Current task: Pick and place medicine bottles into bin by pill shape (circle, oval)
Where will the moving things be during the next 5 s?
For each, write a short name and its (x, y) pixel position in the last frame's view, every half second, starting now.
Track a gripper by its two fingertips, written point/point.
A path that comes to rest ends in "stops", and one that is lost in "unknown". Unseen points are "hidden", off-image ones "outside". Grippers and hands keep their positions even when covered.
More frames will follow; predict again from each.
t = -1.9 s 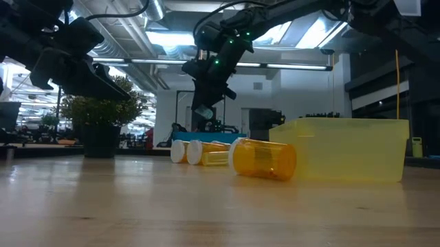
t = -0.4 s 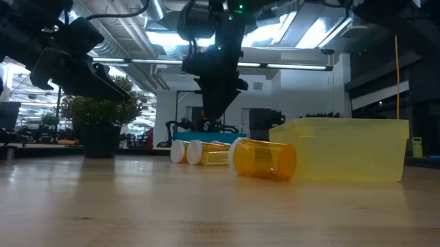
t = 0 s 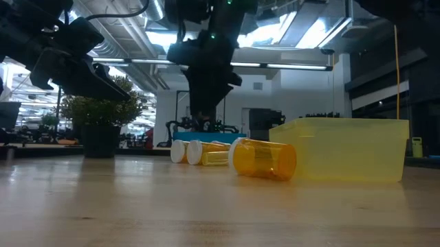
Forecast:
small yellow pill bottle: (217, 158) (217, 158) (217, 158) (218, 159) (218, 159) (216, 152) (201, 117) (193, 91) (208, 102) (210, 104) hidden
robot's right gripper: (193, 116)/(204, 117) (222, 152)/(227, 148) (212, 155)/(215, 151) (219, 172)/(221, 168) (214, 170)/(219, 168) (205, 166)/(213, 166) (170, 111)/(178, 112) (178, 92)/(185, 91) (197, 102)/(204, 101) (197, 105)/(204, 104) (196, 105)/(207, 105)

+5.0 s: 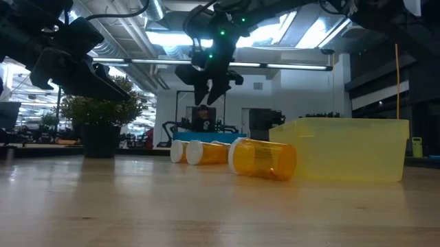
orange pill bottle with white cap: (262, 159) (262, 159) (262, 159) (262, 159) (262, 159) (262, 159) (262, 159) (258, 159) (234, 160) (207, 159) (210, 158)
robot's right gripper: (196, 105)/(207, 105) (198, 119)/(210, 118) (184, 117)/(196, 116) (236, 127)/(246, 124) (254, 123)/(259, 124) (241, 131)/(250, 131) (242, 134)/(254, 134) (244, 157)/(256, 156) (211, 158)/(224, 159) (182, 153)/(199, 156) (190, 168)/(211, 166)

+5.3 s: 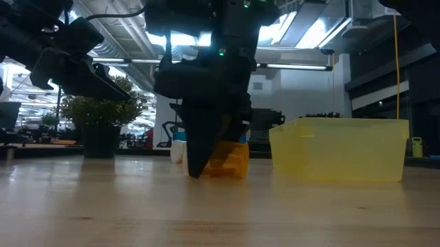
orange pill bottle with white cap: (216, 158) (220, 134) (224, 110) (253, 92) (294, 103) (311, 144) hidden hidden hidden hidden hidden
robot's right gripper: (193, 176)/(214, 172) (179, 170)/(197, 169) (185, 145)/(201, 144) (229, 85)/(245, 80) (276, 123)/(291, 112) (279, 129)/(299, 114) (249, 109)/(271, 98) (199, 129)/(215, 126) (209, 133)/(210, 128) (211, 152)/(210, 146) (208, 167)/(208, 160)

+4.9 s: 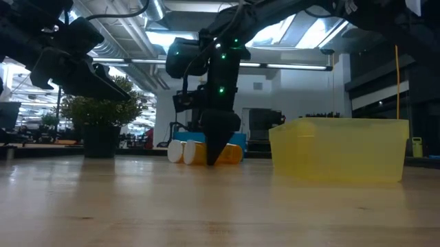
orange pill bottle with white cap: (205, 153) (208, 153) (247, 110) (286, 93) (320, 109) (312, 121) (316, 158) (317, 159) stops
robot's right gripper: (209, 166)/(208, 158) (209, 165)/(213, 160) (249, 108)/(257, 104) (282, 100)/(293, 94) (331, 126)/(342, 116) (312, 132)/(328, 124) (311, 133)/(327, 125) (294, 98)/(310, 93) (220, 81)/(236, 80) (226, 90)/(240, 87) (228, 104)/(246, 97)

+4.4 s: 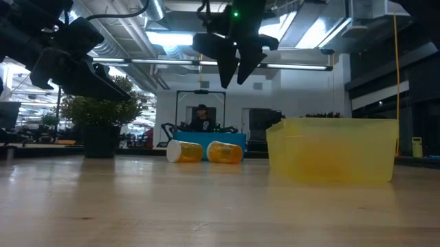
orange pill bottle with white cap: (224, 152) (224, 152) (224, 152) (224, 152) (224, 152) (225, 153) (223, 127) (261, 87) (295, 75) (309, 75) (317, 107)
robot's right gripper: (224, 89)/(239, 86) (226, 98)/(243, 92) (217, 123)/(238, 121) (219, 141)/(239, 140) (215, 157)/(235, 156) (216, 162)/(234, 160) (216, 146)/(228, 146) (245, 92)/(259, 91) (290, 88)/(308, 85) (301, 91)/(320, 90) (294, 91)/(322, 91)

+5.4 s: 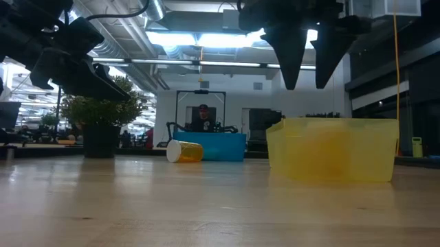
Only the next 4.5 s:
orange pill bottle with white cap: (185, 152) (185, 152) (185, 152) (185, 152) (185, 152) (185, 152) (186, 152) (183, 152) (186, 143) (208, 117)
robot's right gripper: (292, 91)/(321, 91) (222, 80)/(244, 86) (177, 97)/(190, 99) (181, 116)/(182, 109) (176, 130)/(177, 123) (182, 143)/(183, 136) (184, 157)/(185, 149) (183, 163)/(187, 158) (180, 161)/(188, 160) (200, 122)/(209, 121)

